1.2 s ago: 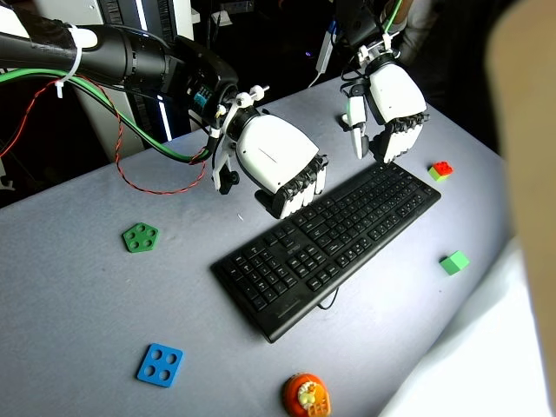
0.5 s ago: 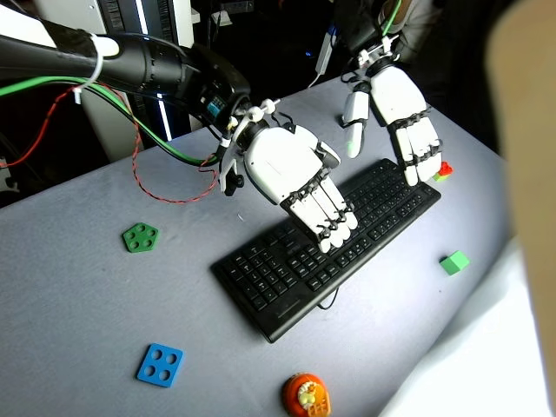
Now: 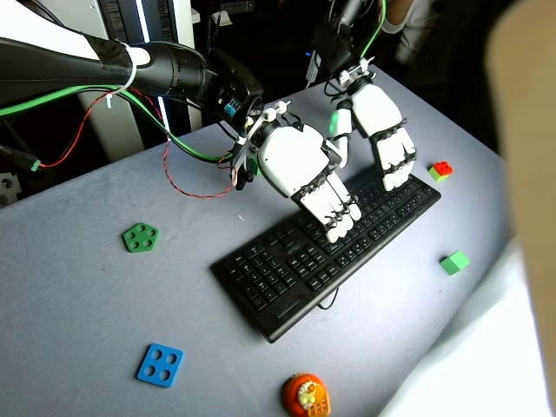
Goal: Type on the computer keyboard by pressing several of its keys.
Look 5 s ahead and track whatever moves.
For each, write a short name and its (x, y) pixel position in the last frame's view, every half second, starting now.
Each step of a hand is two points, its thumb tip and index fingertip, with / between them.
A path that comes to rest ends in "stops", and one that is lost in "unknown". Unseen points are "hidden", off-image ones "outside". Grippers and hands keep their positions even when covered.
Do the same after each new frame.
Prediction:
left robot hand: (328, 175)/(357, 218) (328, 177)/(350, 220) (328, 179)/(343, 221) (327, 180)/(340, 221) (327, 180)/(338, 221) (327, 181)/(335, 221) (324, 176)/(335, 218) (320, 169)/(332, 212) (318, 164)/(332, 208) (319, 160)/(334, 206) (319, 159)/(334, 204)
right robot hand: (341, 166)/(388, 189) (341, 171)/(386, 192) (341, 175)/(384, 196) (342, 177)/(380, 197) (342, 177)/(377, 197) (342, 177)/(374, 197) (347, 179)/(388, 198) (354, 181)/(403, 198) (355, 186)/(410, 201) stops

